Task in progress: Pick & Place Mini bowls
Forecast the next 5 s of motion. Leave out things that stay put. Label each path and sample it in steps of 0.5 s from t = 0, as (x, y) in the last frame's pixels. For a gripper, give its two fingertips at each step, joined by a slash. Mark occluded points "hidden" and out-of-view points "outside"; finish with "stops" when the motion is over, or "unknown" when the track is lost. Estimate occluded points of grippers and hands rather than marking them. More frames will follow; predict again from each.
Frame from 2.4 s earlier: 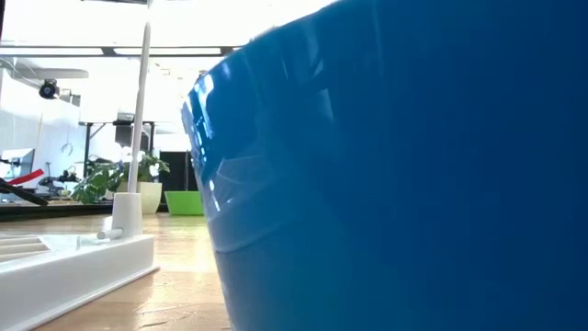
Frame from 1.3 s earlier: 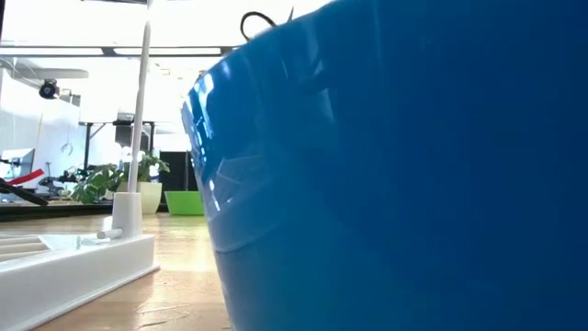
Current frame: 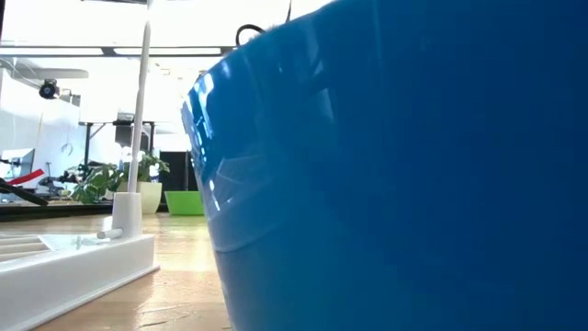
black gripper: outside outside outside (187, 71)/(193, 65) (211, 125)/(219, 121) (213, 160)/(238, 153) (212, 183)/(251, 174) (216, 192)/(255, 185) (223, 201)/(248, 197) (226, 195)/(234, 193) (199, 170)/(206, 169)

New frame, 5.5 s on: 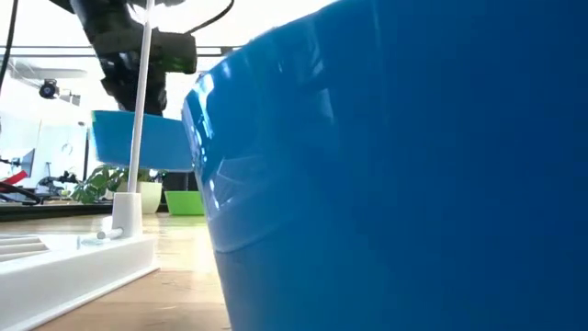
blue mini bowl: (149, 141) (87, 115) (70, 101) (60, 93) (51, 86) (44, 79) (40, 65) (38, 67) (31, 90) (21, 124) (22, 156)
black gripper: (150, 145)/(157, 144) (117, 128)/(126, 126) (101, 125)/(110, 123) (88, 120)/(99, 118) (77, 114)/(88, 111) (66, 106)/(77, 103) (59, 88)/(70, 85) (51, 86)/(62, 84) (45, 114)/(56, 111) (36, 147)/(58, 143) (52, 137)/(86, 135)

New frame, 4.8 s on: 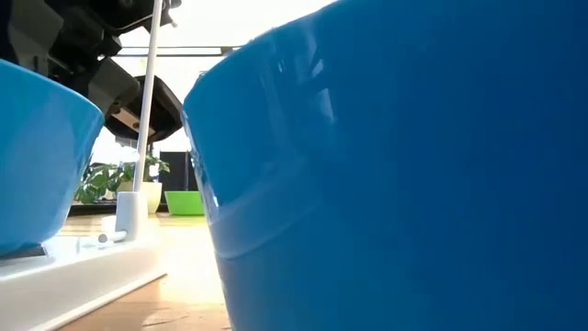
black gripper: (32, 161)/(73, 154) (92, 88)/(112, 95) (169, 95)/(178, 91) (188, 106)/(197, 103) (189, 108)/(197, 104) (189, 109)/(197, 105) (189, 109)/(196, 105) (190, 114)/(197, 110) (192, 134)/(201, 130) (193, 170)/(206, 168) (194, 181)/(209, 179)

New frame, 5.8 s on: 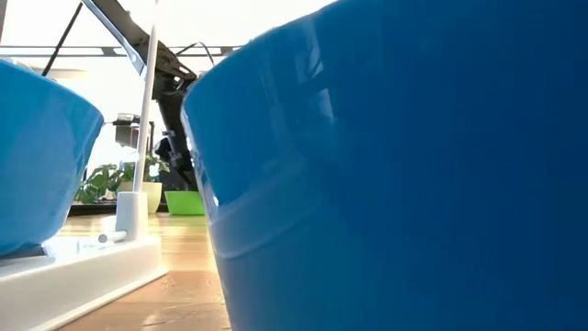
green mini bowl: (190, 203) (186, 203) (178, 177) (130, 149) (68, 120) (0, 92) hidden hidden hidden hidden hidden
black gripper: (195, 199)/(213, 196) (199, 199)/(207, 197) (194, 174)/(201, 172) (125, 139)/(133, 136) (57, 110)/(66, 107) outside outside outside outside outside outside

